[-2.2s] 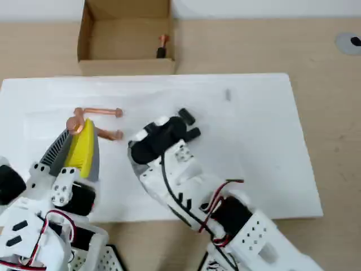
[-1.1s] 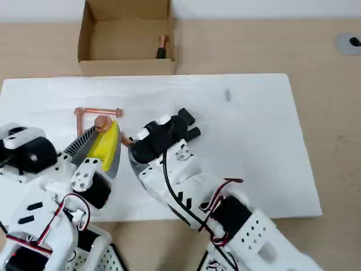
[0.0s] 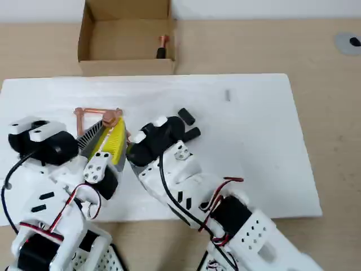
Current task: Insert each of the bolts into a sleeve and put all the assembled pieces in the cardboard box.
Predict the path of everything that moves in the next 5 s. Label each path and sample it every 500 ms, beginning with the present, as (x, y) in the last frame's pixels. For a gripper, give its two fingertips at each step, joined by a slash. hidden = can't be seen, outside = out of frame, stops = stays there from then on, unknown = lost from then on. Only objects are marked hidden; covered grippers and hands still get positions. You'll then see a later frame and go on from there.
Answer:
copper bolt: (120, 128) (127, 130) (133, 132) (140, 134) hidden hidden hidden hidden hidden hidden (148, 54)
black sleeve: (133, 147) (137, 144) (140, 141) (143, 138) hidden hidden hidden hidden hidden hidden (149, 57)
left gripper: (104, 120)/(121, 117) (103, 126)/(124, 123) (102, 131)/(127, 128) (102, 137)/(130, 133) (64, 119)/(91, 110) (52, 116)/(77, 105) (57, 123)/(81, 112) (59, 125)/(82, 115) (68, 121)/(87, 116) (84, 112)/(96, 118) (100, 104)/(104, 120)
right gripper: (127, 150)/(136, 142) (131, 147)/(140, 139) (134, 144)/(144, 135) (137, 142)/(148, 132) (145, 76)/(155, 70) (144, 47)/(154, 43) (142, 51)/(153, 46) (142, 54)/(162, 45) (166, 50)/(190, 39) (207, 45)/(230, 36) (248, 40)/(270, 33)

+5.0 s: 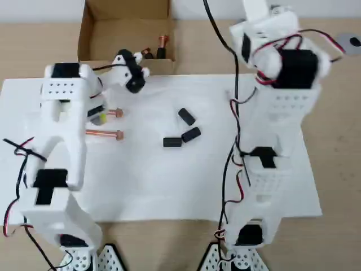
copper bolt: (104, 112) (104, 111) (104, 110) (104, 106) hidden hidden hidden (83, 141) (83, 141) (81, 131) (77, 118)
left gripper: (100, 104)/(104, 120) (102, 106)/(104, 112) (102, 105)/(105, 111) (103, 102)/(105, 109) (96, 67)/(99, 73) (91, 90)/(97, 92) (86, 113)/(95, 110) (81, 136)/(92, 129) (81, 136)/(92, 129) (77, 125)/(89, 120) (73, 111)/(85, 110)
right gripper: (248, 40)/(270, 33) (249, 44)/(271, 37) (249, 44)/(271, 37) (244, 43)/(266, 36) (208, 66)/(228, 58) (197, 82)/(218, 74) (187, 98)/(207, 90) (177, 115)/(197, 106) (181, 118)/(196, 109) (178, 117)/(191, 109) (174, 114)/(185, 107)

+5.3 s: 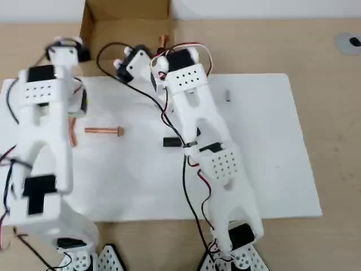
copper bolt: (75, 111) hidden (54, 159) (54, 160) (54, 161) (52, 160) (44, 148) (34, 125) (47, 116) (83, 118) (105, 128)
black sleeve: hidden hidden hidden hidden hidden hidden hidden hidden (156, 137) (143, 155) (135, 166)
left gripper: (71, 103)/(82, 104) (67, 111)/(80, 110) (55, 134)/(69, 131) (48, 147)/(60, 143) (48, 148)/(60, 145) (46, 149)/(58, 147) (38, 142)/(50, 138) (29, 123)/(41, 117) (42, 114)/(55, 109) (76, 115)/(90, 110) (99, 121)/(112, 118)
right gripper: (171, 112)/(182, 106) (171, 113)/(182, 107) (171, 113)/(182, 107) (171, 113)/(182, 107) (171, 113)/(182, 107) (171, 113)/(182, 107) (169, 115)/(180, 108) (165, 118)/(178, 109) (156, 133)/(168, 124) (138, 159)/(149, 149) (128, 170)/(140, 159)

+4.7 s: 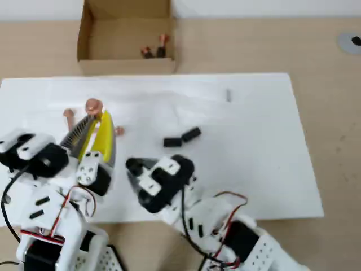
copper bolt: (99, 120) (112, 134) (124, 143) (128, 141) (129, 144) (138, 154) hidden hidden hidden hidden hidden
black sleeve: (134, 167) (135, 167) (137, 168) (138, 168) (141, 164) (143, 165) hidden hidden hidden hidden hidden
left gripper: (92, 116)/(106, 111) (104, 127)/(118, 125) (114, 136)/(127, 134) (119, 134)/(131, 133) (117, 139)/(132, 138) (128, 153)/(144, 156) (114, 150)/(131, 153) (74, 133)/(93, 132) (51, 126)/(72, 122) (52, 132)/(72, 128) (48, 136)/(68, 131)
right gripper: (128, 171)/(140, 160) (129, 171)/(141, 160) (130, 172)/(142, 160) (132, 173)/(143, 161) (135, 169)/(145, 157) (139, 167)/(150, 153) (141, 128)/(153, 115) (140, 62)/(152, 55) (143, 30)/(155, 26) (149, 45)/(161, 41) (149, 56)/(163, 50)

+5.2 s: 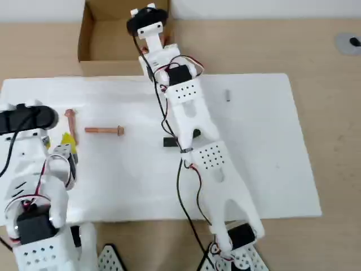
copper bolt: (72, 127) (72, 127) (72, 127) (72, 127) (71, 127) (71, 127) (67, 135) (46, 126) (28, 130) (15, 134) (14, 134)
left gripper: (46, 137)/(67, 133) (51, 122)/(67, 120) (55, 113)/(71, 108) (60, 114)/(76, 108) (64, 115)/(79, 110) (63, 122)/(74, 118) (61, 132)/(72, 128) (40, 126)/(52, 122) (23, 132)/(35, 127) (10, 136)/(21, 131) (9, 136)/(21, 131)
right gripper: (149, 60)/(164, 54) (148, 61)/(169, 54) (161, 62)/(180, 56) (162, 62)/(181, 56) (162, 62)/(182, 55) (162, 62)/(182, 55) (162, 62)/(182, 55) (171, 103)/(183, 89) (174, 139)/(178, 120) (171, 143)/(175, 125) (168, 144)/(172, 127)

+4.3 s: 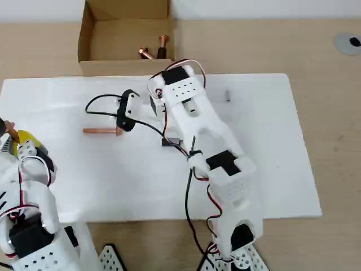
copper bolt: (15, 134) (14, 134) (14, 134) (14, 135) (16, 137) (16, 137) (17, 139) (18, 140) stops
left gripper: (10, 136)/(21, 130) (9, 136)/(21, 131) (9, 136)/(21, 131) (9, 137)/(21, 131) (11, 138)/(23, 133) (11, 139)/(23, 134) (12, 140)/(24, 135) (13, 142)/(25, 136) stops
right gripper: (172, 142)/(175, 124) (169, 143)/(173, 126) (167, 145)/(171, 128) (166, 144)/(170, 129) (172, 139)/(175, 125) (175, 147)/(177, 130) (174, 146)/(177, 130) (172, 144)/(176, 130) (171, 143)/(175, 130) (172, 143)/(175, 131) (175, 149)/(178, 136)

